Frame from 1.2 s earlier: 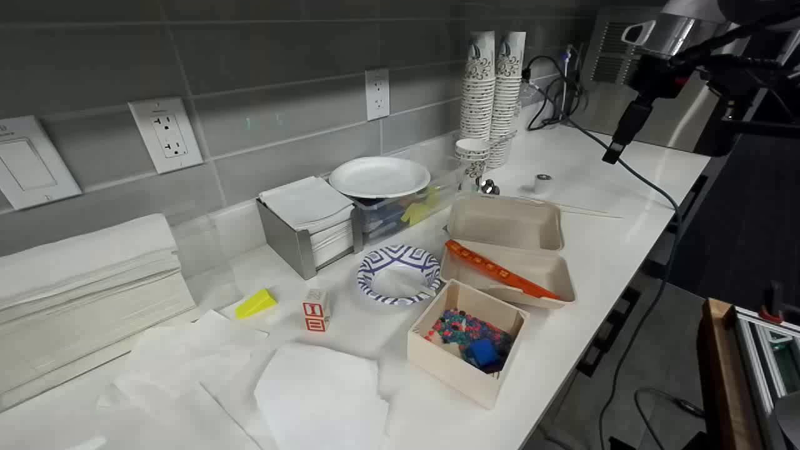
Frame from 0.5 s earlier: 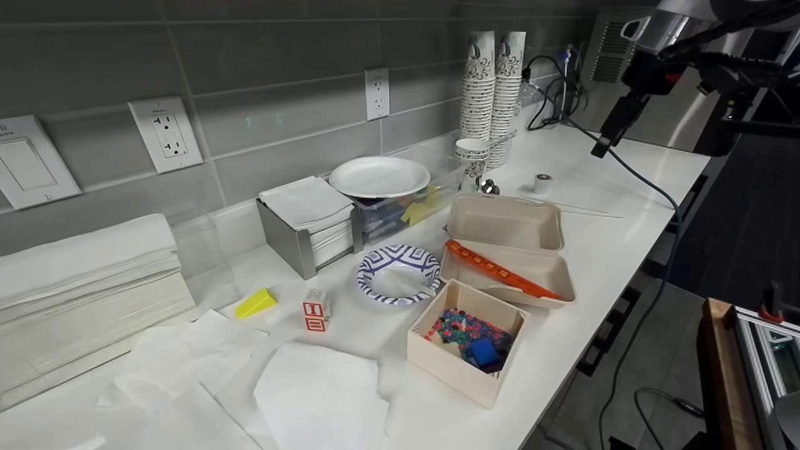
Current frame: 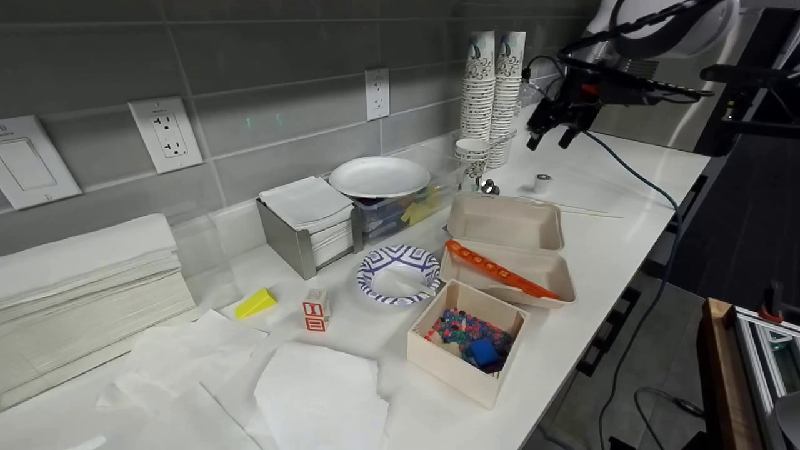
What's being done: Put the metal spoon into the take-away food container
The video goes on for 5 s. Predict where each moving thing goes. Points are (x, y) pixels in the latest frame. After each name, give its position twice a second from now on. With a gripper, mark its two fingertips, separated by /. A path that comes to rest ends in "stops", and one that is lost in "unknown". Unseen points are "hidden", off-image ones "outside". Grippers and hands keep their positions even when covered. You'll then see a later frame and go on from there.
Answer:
gripper: (561, 147)/(532, 149) (528, 170)/(494, 166) (519, 193)/(486, 186) (506, 201)/(482, 197) (496, 200)/(485, 198) (499, 200)/(487, 198) (503, 200)/(488, 198) (510, 200)/(495, 199) (505, 201)/(490, 199) (507, 203)/(491, 202) (507, 204)/(496, 204)

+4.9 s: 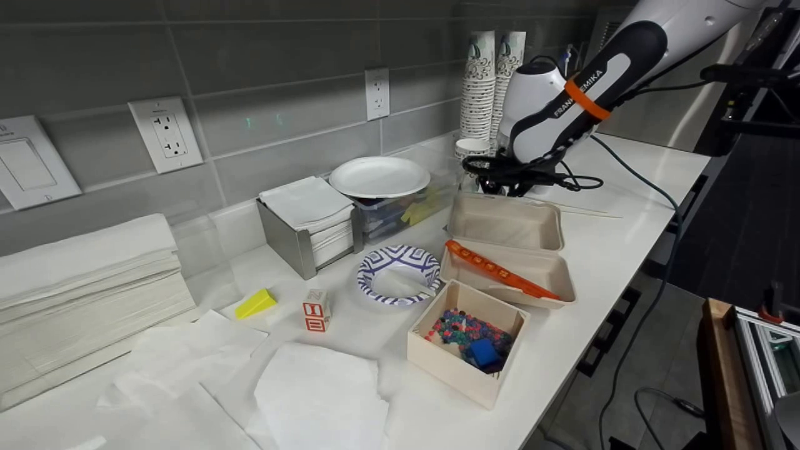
metal spoon: (516, 196) (517, 192) (529, 173) (554, 146) (559, 171) (545, 189) (528, 207) (512, 225) (506, 244) (500, 263) (496, 275)
gripper: (506, 205)/(494, 204) (510, 202)/(507, 202) (528, 173)/(525, 174) (554, 154)/(551, 155) (554, 166)/(551, 168) (543, 185)/(541, 187) (533, 188)/(532, 191) (503, 223)/(503, 226) (493, 243)/(494, 246) (487, 257)/(487, 260) (486, 241)/(486, 258)

